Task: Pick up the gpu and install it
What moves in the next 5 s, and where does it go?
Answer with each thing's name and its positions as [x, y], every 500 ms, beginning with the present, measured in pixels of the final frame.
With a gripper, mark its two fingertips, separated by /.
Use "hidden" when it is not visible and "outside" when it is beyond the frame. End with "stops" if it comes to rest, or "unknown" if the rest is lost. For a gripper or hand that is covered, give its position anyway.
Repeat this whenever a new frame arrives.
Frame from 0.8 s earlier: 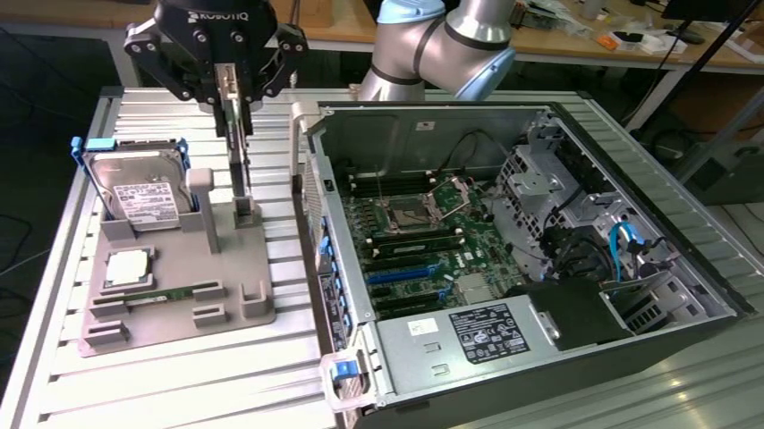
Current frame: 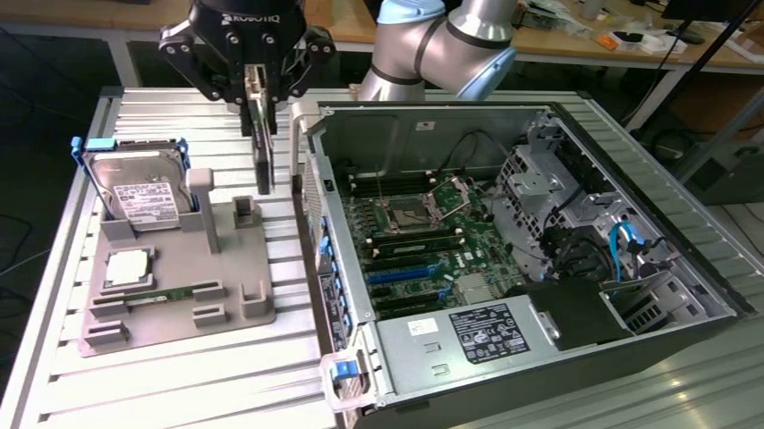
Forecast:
graphics card: [261, 131] [276, 131] [291, 131] [304, 131] [315, 132] [326, 132] [339, 131] [356, 130] [371, 129] [384, 129] [395, 129]
gripper: [267, 126]/[249, 127] [282, 125]/[265, 127] [295, 125]/[278, 126] [309, 124]/[292, 125] [321, 123]/[304, 124] [332, 122]/[315, 124] [346, 121]/[330, 123] [363, 120]/[347, 121] [376, 120]/[360, 121] [387, 119]/[371, 120] [397, 119]/[382, 120]

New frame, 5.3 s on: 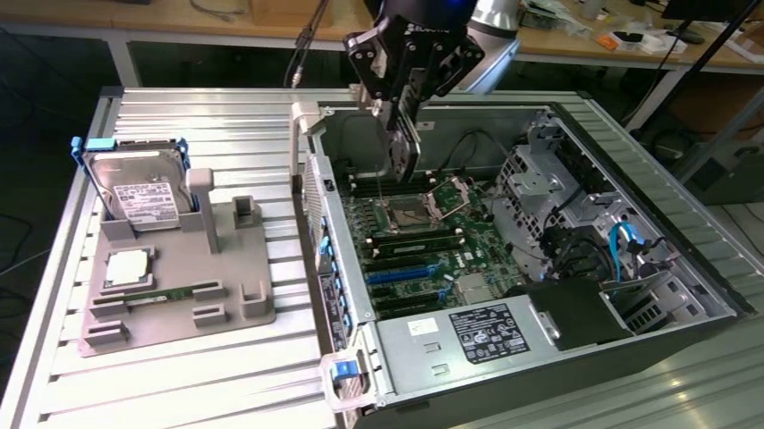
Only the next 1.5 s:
graphics card: [403, 129] [413, 127] [426, 127] [441, 127]
gripper: [405, 118]/[390, 119] [416, 117]/[401, 119] [427, 117]/[413, 118] [442, 116]/[428, 117]

